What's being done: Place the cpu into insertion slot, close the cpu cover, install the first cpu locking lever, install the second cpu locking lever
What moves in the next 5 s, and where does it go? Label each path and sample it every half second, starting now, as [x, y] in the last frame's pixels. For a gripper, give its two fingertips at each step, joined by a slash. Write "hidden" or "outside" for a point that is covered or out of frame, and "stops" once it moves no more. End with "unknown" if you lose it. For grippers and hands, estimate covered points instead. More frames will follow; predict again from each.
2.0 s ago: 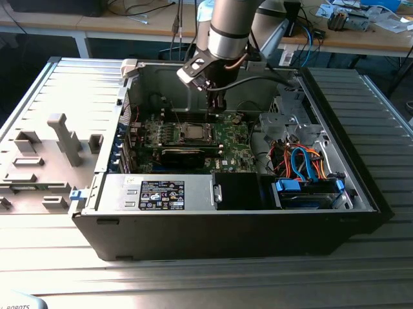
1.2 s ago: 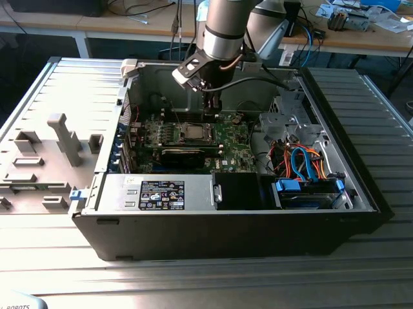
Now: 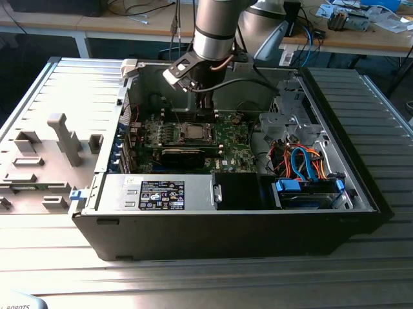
metal CPU locking lever: [199, 128] [199, 128] [197, 129] [197, 131] [196, 132] [195, 133] [194, 134] stops
gripper: [200, 121]/[200, 121] [199, 121]/[199, 121] [197, 122]/[197, 121] [196, 123]/[196, 123] [195, 125]/[195, 124] [193, 126]/[193, 126] [192, 127]/[192, 126] [191, 128]/[191, 128] stops

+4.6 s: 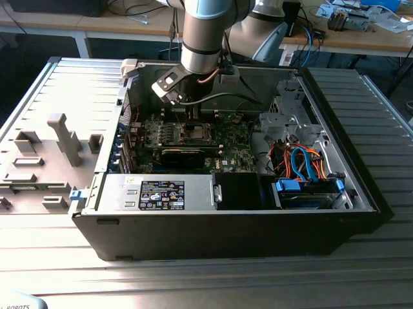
gripper: [190, 129]/[190, 129] [189, 130]/[189, 130] [189, 131]/[189, 131] [189, 132]/[189, 131] [190, 129]/[190, 129] [194, 128]/[194, 128] [194, 126]/[194, 126] [195, 126]/[195, 126] [200, 126]/[200, 126] stops

